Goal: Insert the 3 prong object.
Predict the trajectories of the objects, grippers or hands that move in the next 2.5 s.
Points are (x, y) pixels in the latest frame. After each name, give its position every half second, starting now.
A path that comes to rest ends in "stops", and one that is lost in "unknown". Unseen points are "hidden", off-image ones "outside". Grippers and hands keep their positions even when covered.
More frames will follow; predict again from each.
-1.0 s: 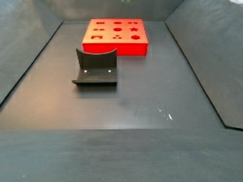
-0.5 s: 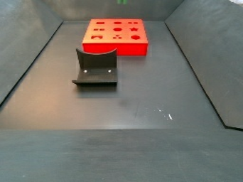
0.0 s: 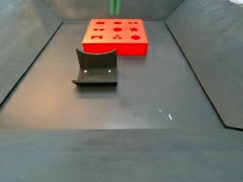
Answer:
green three-prong peg: (115, 5) (114, 9) (112, 12) (113, 14) (114, 15) (115, 17)

